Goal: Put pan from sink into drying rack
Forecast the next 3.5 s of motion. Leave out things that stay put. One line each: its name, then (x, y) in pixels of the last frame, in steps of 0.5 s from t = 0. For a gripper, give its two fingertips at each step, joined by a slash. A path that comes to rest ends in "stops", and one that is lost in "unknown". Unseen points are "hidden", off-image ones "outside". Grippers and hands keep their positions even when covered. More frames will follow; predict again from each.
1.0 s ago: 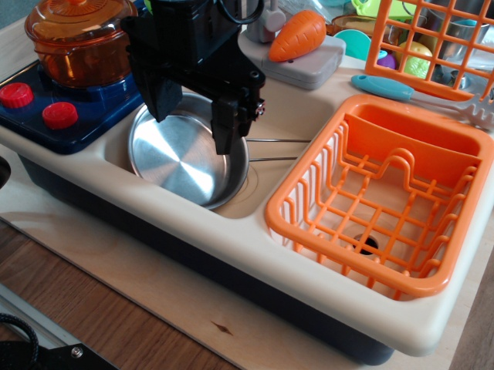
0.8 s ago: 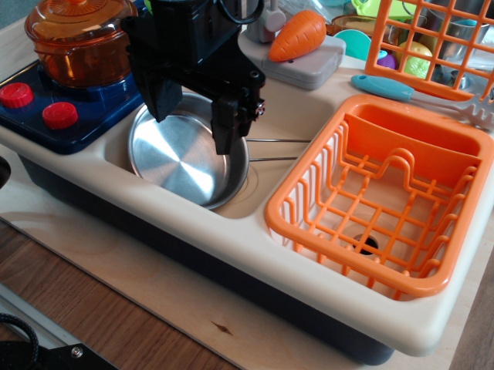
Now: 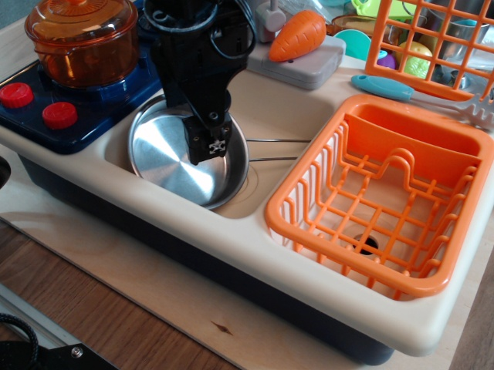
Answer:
steel pan with wire handle: (193, 152) (193, 152) (194, 153) (194, 155) (194, 160) (196, 129) (199, 83) (242, 89)
black robot gripper: (182, 119)/(198, 163) (203, 110)/(203, 152) (224, 103)/(220, 141) (217, 116)/(211, 147) (204, 129)/(195, 149) (202, 97)/(202, 107) (204, 37)/(208, 45) (222, 40)/(228, 47)

